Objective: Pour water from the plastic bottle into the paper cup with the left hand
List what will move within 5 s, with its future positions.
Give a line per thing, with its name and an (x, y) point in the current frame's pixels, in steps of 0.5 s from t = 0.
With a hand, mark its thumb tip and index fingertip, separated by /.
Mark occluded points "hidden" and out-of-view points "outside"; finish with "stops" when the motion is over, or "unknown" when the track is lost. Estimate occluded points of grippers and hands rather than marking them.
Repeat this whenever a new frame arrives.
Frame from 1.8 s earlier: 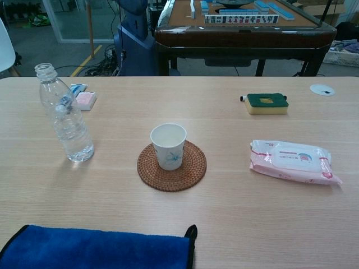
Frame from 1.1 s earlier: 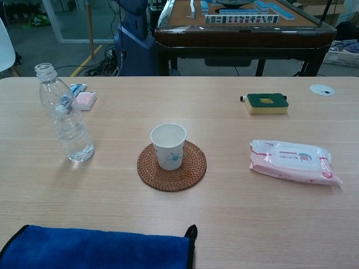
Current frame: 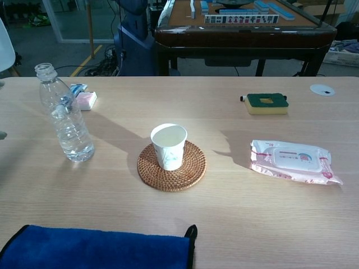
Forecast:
clear plastic water bottle: (66, 117) (66, 117) (66, 117) (66, 117) (66, 117) (71, 117) (70, 117) (68, 112) (66, 103) (75, 100) (93, 104)
five-fingered robot hand: (6, 135)/(4, 83) (35, 134)/(31, 91) (58, 132)/(56, 91) (69, 135)/(66, 97) (76, 138)/(73, 101) (85, 133)/(75, 102) (86, 130)/(74, 100) (87, 121)/(72, 95) (86, 116)/(74, 90) (93, 119)/(87, 90) (106, 123)/(106, 93)

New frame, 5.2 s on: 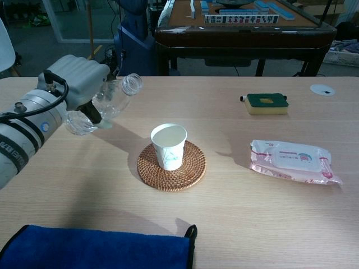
clear plastic water bottle: (101, 106) (104, 111) (107, 112) (103, 111) (106, 109) (105, 106) (102, 104) (102, 103) (100, 103) (99, 102) (99, 106)
five-fingered robot hand: (112, 125)/(113, 95) (105, 131)/(114, 100) (108, 133)/(116, 101) (106, 132)/(115, 102) (109, 130)/(119, 102) (108, 127)/(118, 99) (105, 126)/(117, 98) (105, 126)/(117, 98) (103, 125)/(115, 98) (102, 124)/(114, 98) (102, 129)/(113, 101)

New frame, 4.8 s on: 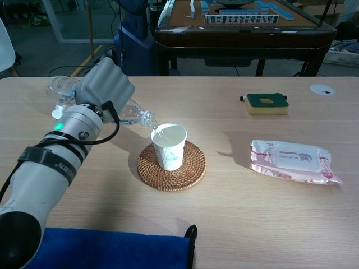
clear plastic water bottle: (98, 101) (100, 114) (106, 128) (104, 120) (92, 108) (82, 96) (62, 96) (50, 100) (47, 107) (46, 113) (45, 116)
five-fingered robot hand: (102, 124)/(113, 98) (102, 136)/(114, 107) (108, 149)/(117, 117) (110, 139)/(113, 108) (104, 126)/(103, 96) (100, 114)/(92, 86) (83, 112)/(71, 84) (72, 115)/(58, 88) (69, 119)/(54, 94) (68, 124)/(53, 100) (66, 128)/(52, 104)

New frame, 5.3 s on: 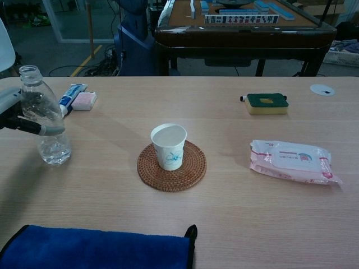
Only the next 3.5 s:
five-fingered robot hand: (65, 129)/(52, 105) (62, 132)/(51, 105) (58, 129)/(48, 101) (51, 129)/(38, 94) (42, 127)/(30, 90) (26, 127)/(15, 89) outside outside

